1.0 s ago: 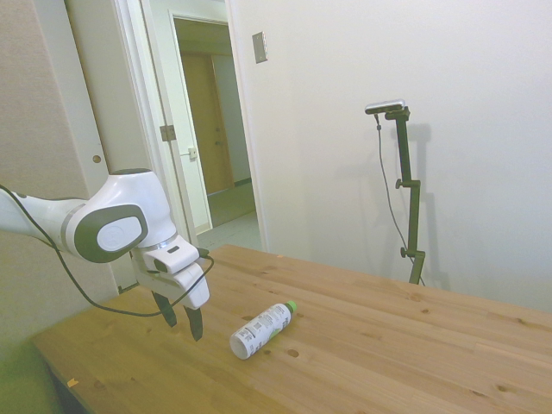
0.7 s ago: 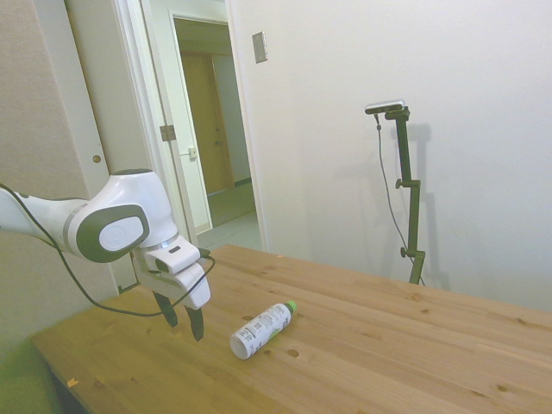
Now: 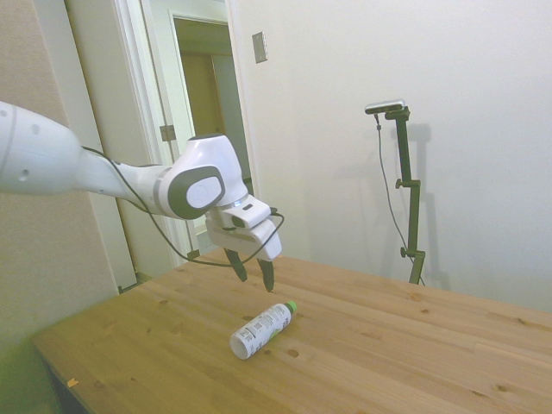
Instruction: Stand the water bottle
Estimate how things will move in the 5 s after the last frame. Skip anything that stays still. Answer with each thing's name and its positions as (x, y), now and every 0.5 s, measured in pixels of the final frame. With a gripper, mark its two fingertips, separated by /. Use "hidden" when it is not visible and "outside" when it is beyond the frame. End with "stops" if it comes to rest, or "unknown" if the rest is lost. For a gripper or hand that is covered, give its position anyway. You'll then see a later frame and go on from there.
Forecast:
white water bottle with green cap: (261, 330) (261, 330) (261, 330) (261, 330) (261, 330) (261, 332) (273, 298) (304, 274) (336, 260) (355, 265) (361, 258)
gripper: (270, 287)/(247, 278) (306, 298)/(283, 289) (307, 314)/(284, 305) (305, 318)/(283, 309) (302, 319)/(284, 312) (297, 318)/(290, 314) (301, 272)/(296, 268) (322, 245)/(317, 241) (353, 223)/(349, 219) (366, 233)/(361, 230) (370, 230)/(365, 227)

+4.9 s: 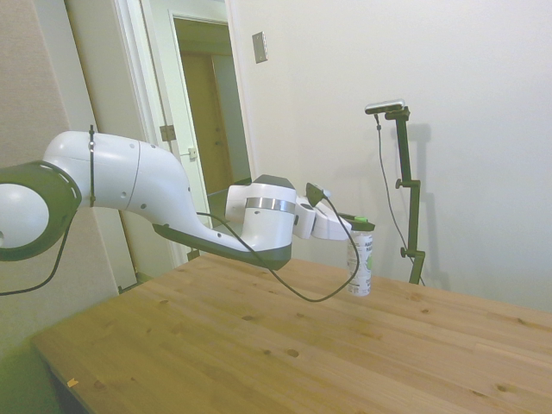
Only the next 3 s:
white water bottle with green cap: (360, 258) (368, 260) (374, 264) (377, 270) stops
gripper: (369, 226)/(364, 223) (375, 230)/(371, 227) (383, 236)/(379, 233) (385, 238)/(381, 236) (387, 240)/(379, 235) (381, 245)/(367, 235) (329, 260)/(315, 248)

